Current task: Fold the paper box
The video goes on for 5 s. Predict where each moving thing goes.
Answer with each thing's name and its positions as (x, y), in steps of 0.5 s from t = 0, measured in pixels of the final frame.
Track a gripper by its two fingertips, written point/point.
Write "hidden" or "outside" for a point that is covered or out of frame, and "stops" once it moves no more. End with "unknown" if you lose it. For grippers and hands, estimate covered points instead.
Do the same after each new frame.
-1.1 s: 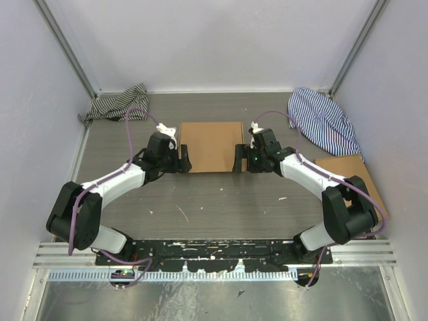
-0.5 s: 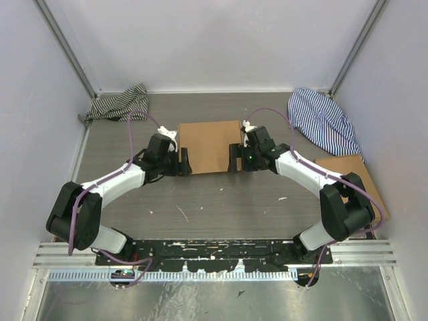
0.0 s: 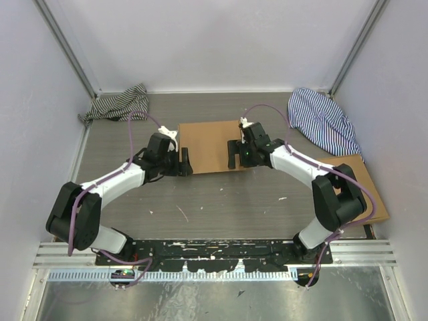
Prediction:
brown cardboard box: (211, 147) (212, 148) (212, 148) (211, 148) (210, 150) (212, 149) (212, 149) (213, 153) (213, 159) (210, 166) (220, 174)
robot's left gripper: (178, 170)/(192, 171) (181, 171)/(194, 171) (180, 170)/(194, 169) (181, 173)/(194, 172) (178, 174)/(190, 174) (180, 171)/(180, 171) (187, 177)/(187, 177) (191, 183)/(191, 183) (203, 182)/(203, 182) (211, 188)/(211, 188) (204, 175)/(209, 176)
robot's right gripper: (229, 166)/(249, 164) (228, 167)/(247, 165) (228, 167)/(247, 165) (228, 167)/(246, 165) (230, 172)/(248, 171) (236, 150)/(236, 150) (211, 114)/(211, 114) (205, 122)/(207, 122) (205, 135)/(206, 134) (193, 145)/(194, 144) (229, 144)/(232, 144)

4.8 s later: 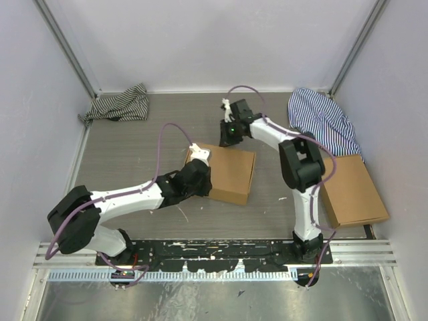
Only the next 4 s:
brown cardboard box: (220, 173) (218, 175) (218, 175) (216, 181) (215, 183) (213, 181) (210, 174) (207, 166) (205, 159)
robot's left gripper: (208, 184)/(211, 185) (200, 122)/(205, 122) (222, 136)/(226, 136) (218, 153)/(218, 153) (214, 154)/(215, 154) (217, 153)/(217, 153) (221, 146)/(221, 146) (206, 149)/(222, 150) (184, 137)/(204, 138)
robot's right gripper: (219, 146)/(222, 146) (240, 141)/(243, 141) (226, 209)/(226, 209) (233, 207)/(234, 207) (241, 209)/(241, 209) (244, 206)/(244, 206) (229, 195)/(229, 195) (228, 198)/(243, 195) (220, 171)/(243, 166)

